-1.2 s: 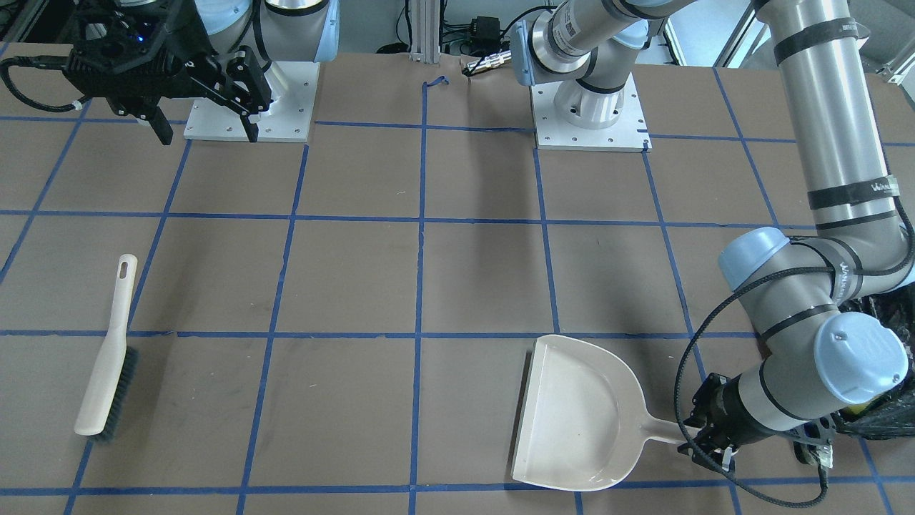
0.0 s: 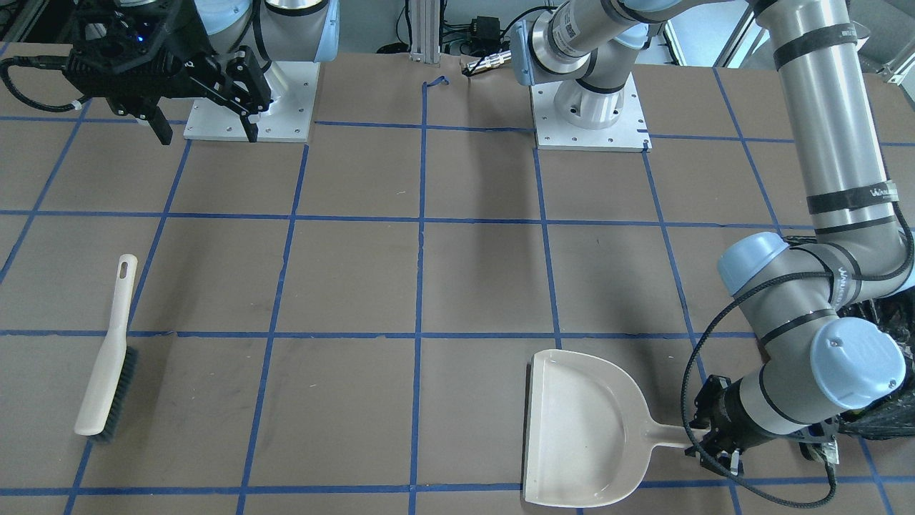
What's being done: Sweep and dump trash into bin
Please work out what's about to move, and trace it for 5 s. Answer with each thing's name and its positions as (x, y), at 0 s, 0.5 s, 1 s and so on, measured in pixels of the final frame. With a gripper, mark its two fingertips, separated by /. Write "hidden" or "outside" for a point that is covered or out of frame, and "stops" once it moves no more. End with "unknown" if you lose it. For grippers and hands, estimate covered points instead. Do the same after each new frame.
robot's left gripper: (688, 432)/(690, 453) (685, 425)/(687, 446) (689, 423)/(691, 443) (692, 422)/(695, 443) (689, 419)/(692, 439) (692, 416)/(694, 436) (694, 415)/(696, 436) (693, 405)/(698, 445) (695, 380)/(699, 438) (690, 361)/(673, 410) (720, 333)/(675, 357)

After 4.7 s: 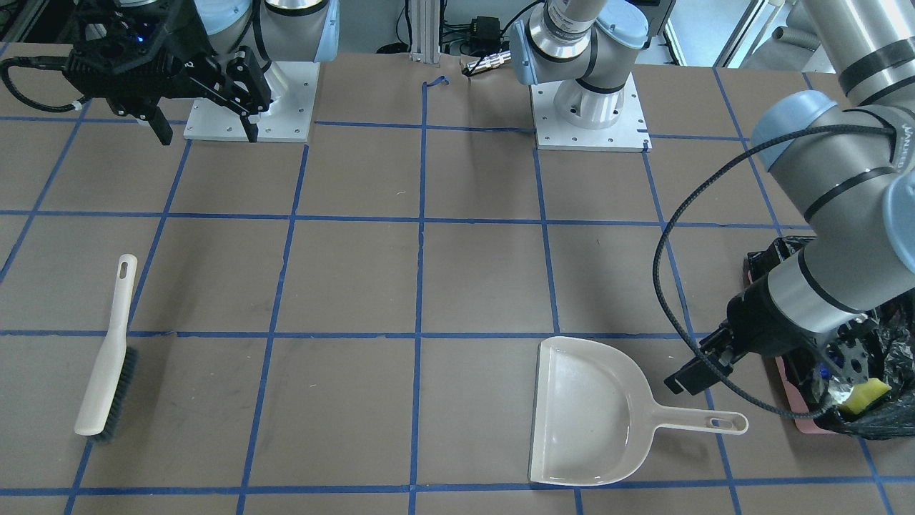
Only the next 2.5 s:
robot's left gripper: (700, 352)/(670, 390) (737, 318)/(684, 334) (722, 257)/(658, 264) (669, 217)/(597, 217) (657, 187)/(586, 186) (656, 185)/(587, 184)

